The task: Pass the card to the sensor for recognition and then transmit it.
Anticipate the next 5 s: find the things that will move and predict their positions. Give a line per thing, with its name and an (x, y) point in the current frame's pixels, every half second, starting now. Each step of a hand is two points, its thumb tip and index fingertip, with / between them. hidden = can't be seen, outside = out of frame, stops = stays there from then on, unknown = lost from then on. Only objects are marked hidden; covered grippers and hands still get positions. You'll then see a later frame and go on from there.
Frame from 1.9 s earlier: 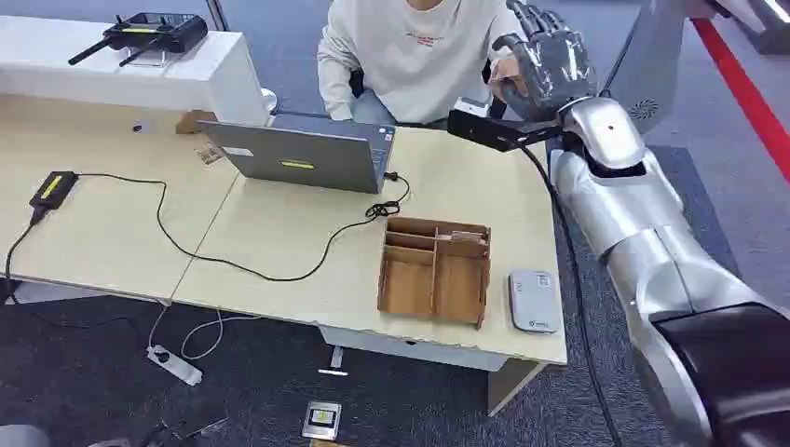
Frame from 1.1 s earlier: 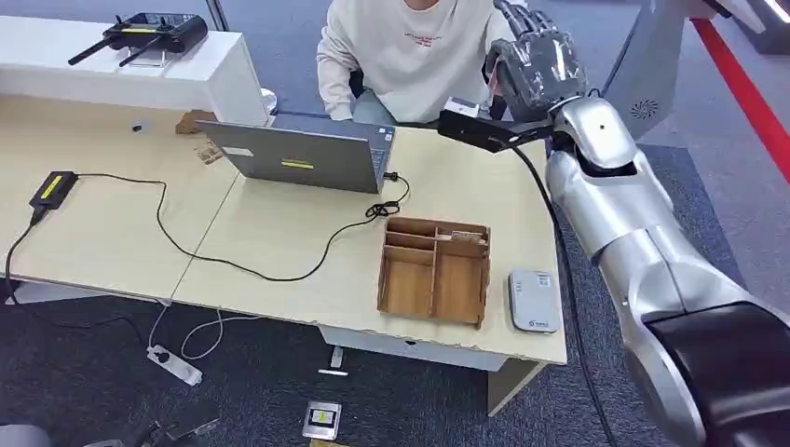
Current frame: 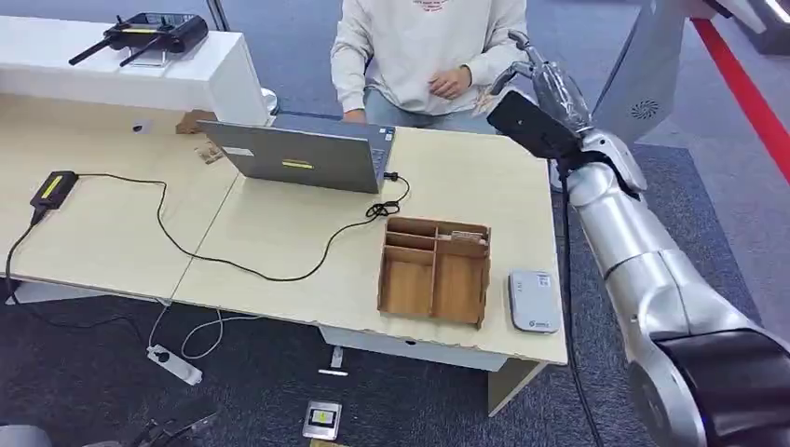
beige printed card: (485, 102) hidden hidden hidden hidden hidden hidden hidden hidden hidden (474, 134)
right robot hand: (496, 100)/(491, 90) (546, 110)/(543, 100) (552, 169)/(548, 161) (549, 209)/(546, 201) (553, 219)/(550, 211) (549, 232)/(546, 224) (533, 249)/(528, 242) (517, 267)/(511, 260) (511, 229)/(505, 221) (509, 178)/(502, 169) (489, 135)/(481, 125)
human hand on the left: (367, 125)/(360, 135) (400, 110)/(394, 123) (402, 110)/(396, 123) (405, 114)/(399, 125) (405, 114)/(399, 125) (405, 114)/(399, 125) (406, 114)/(399, 125) (406, 114)/(400, 125) (394, 118)/(388, 128) (378, 123)/(373, 133) (367, 128)/(361, 138)
human hand on the right: (431, 79)/(430, 89) (427, 91)/(422, 101) (427, 89)/(423, 99) (428, 93)/(425, 102) (428, 93)/(425, 102) (428, 93)/(425, 103) (428, 93)/(425, 103) (428, 94)/(425, 104) (446, 79)/(445, 93) (467, 61)/(470, 81) (468, 66)/(461, 72)

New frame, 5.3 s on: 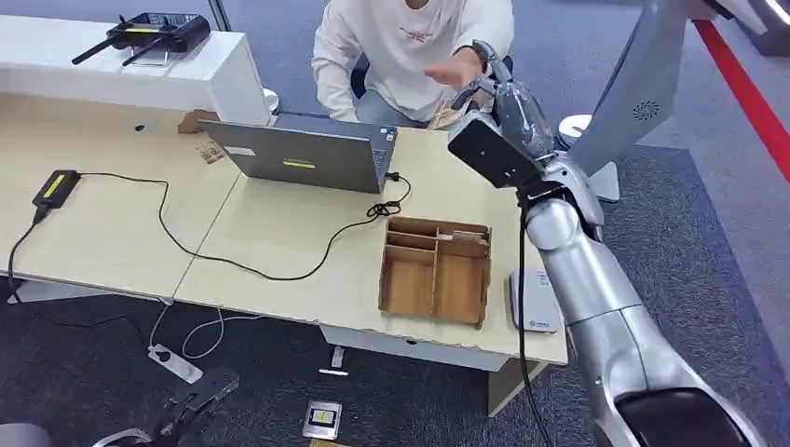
beige printed card: (447, 119) (428, 119) hidden hidden (474, 182) (472, 169) (482, 165) stops
right robot hand: (460, 116)/(453, 106) (447, 109)/(443, 98) (449, 119)/(449, 109) (458, 116)/(476, 70) (467, 114)/(503, 31) (490, 123)/(522, 34) (506, 179)/(500, 119) (509, 202)/(493, 149) (509, 215)/(493, 162) (504, 222)/(488, 167) (493, 220)/(476, 161)
human hand on the right: (449, 89)/(425, 72) (430, 110)/(421, 101) (438, 116)/(432, 110) (453, 144)/(446, 144) (469, 171)/(460, 177) (482, 159)/(475, 161) (496, 148)/(498, 157) (500, 146)/(503, 156) stops

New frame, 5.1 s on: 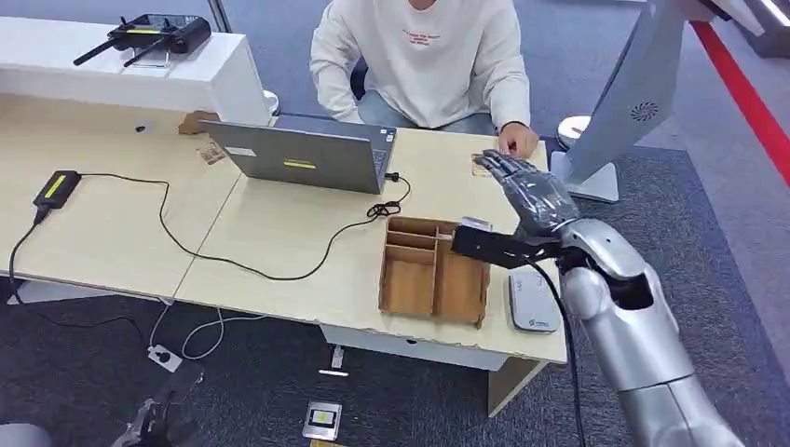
right robot hand: (491, 220)/(474, 159) (461, 230)/(444, 178) (465, 238)/(450, 190) (492, 244)/(481, 199) (519, 250)/(511, 207) (520, 243)/(510, 197) (513, 233)/(502, 183) (510, 230)/(498, 179) (506, 229)/(494, 178) (497, 230)/(483, 178) (472, 226)/(454, 175)

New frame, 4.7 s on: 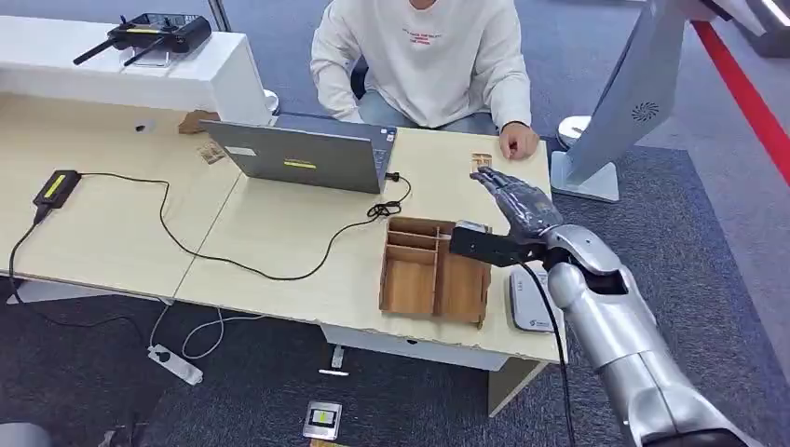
wooden desk organizer: (436, 272) (436, 272) (436, 272) (436, 272) (436, 272) (436, 272) (436, 272) (438, 276) (440, 280) (446, 285) (464, 295)
right robot hand: (486, 227)/(470, 175) (462, 226)/(443, 175) (436, 232)/(416, 180) (442, 235)/(424, 187) (465, 236)/(453, 189) (469, 235)/(456, 188) (472, 235)/(458, 188) (475, 236)/(464, 202) (478, 238)/(469, 217) (489, 237)/(483, 226) (538, 216)/(533, 207)

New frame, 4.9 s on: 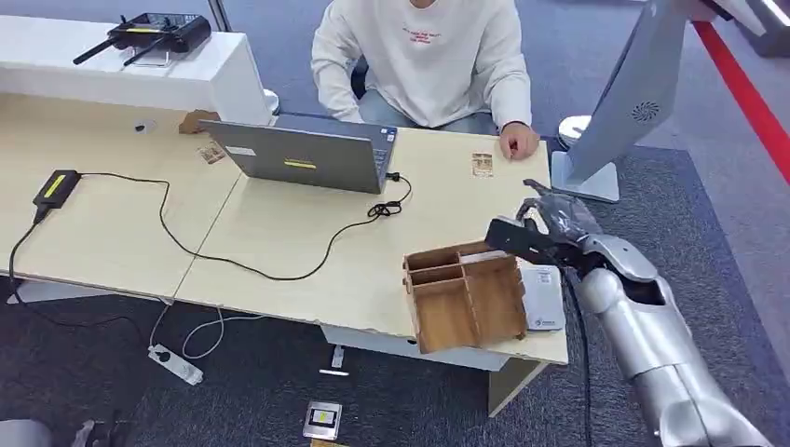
beige printed card: hidden hidden hidden hidden hidden (537, 202) (540, 243) (539, 275) (530, 258) (495, 205) (464, 226)
wooden desk organizer: (464, 295) (464, 295) (464, 295) (464, 295) (464, 295) (461, 290) (452, 281) (445, 274) stops
right robot hand: (523, 227)/(517, 219) (597, 169)/(594, 161) (595, 159)/(590, 151) (581, 149)/(575, 140) (567, 148)/(558, 122) (582, 138)/(589, 92) (627, 97)/(681, 53) (648, 84)/(731, 42) (607, 127)/(638, 108) (575, 133)/(605, 114) (579, 134)/(608, 111)
human hand on the left: (367, 132)/(359, 142) (367, 132)/(359, 142) (419, 108)/(422, 118) (452, 144)/(457, 161) (463, 209)/(468, 229) (460, 235)/(467, 249) (455, 230)/(461, 242) (450, 226)/(455, 237) (452, 218)/(454, 231) (487, 194)/(471, 210) (474, 219)/(464, 230)
human hand on the right: (504, 146)/(507, 158) (510, 138)/(515, 151) (542, 162)/(558, 164) (555, 162)/(572, 162) (544, 166)/(558, 169) (530, 202)/(542, 210) (536, 240)/(546, 258) (539, 270)/(546, 296) (528, 252)/(532, 279) (501, 199)/(498, 222) (489, 223)/(501, 232)

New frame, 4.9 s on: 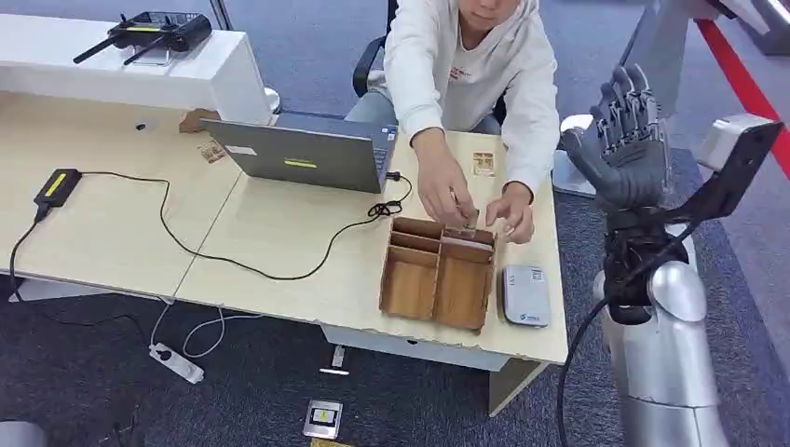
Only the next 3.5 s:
beige printed card: (462, 223) (475, 236) (474, 238) stops
right robot hand: (568, 133)/(595, 110) (623, 135)/(659, 115) (620, 154)/(658, 133) (612, 147)/(653, 128) (615, 107)/(654, 84) (618, 112)/(656, 87) (622, 116)/(659, 90) (625, 120)/(660, 93)
human hand on the left: (473, 214)/(463, 226) (479, 240)/(468, 246) (485, 240)/(472, 245) (481, 237)/(481, 258) (501, 130)/(491, 149) (456, 127)/(442, 143) (410, 123)/(393, 137) (374, 121)/(354, 132)
human hand on the right: (489, 221)/(504, 230) (490, 231)/(492, 242) (490, 232)/(492, 242) (489, 232)/(492, 243) (504, 219)/(526, 235) (495, 194)/(516, 212) (486, 170)/(506, 189) (479, 151)/(497, 170)

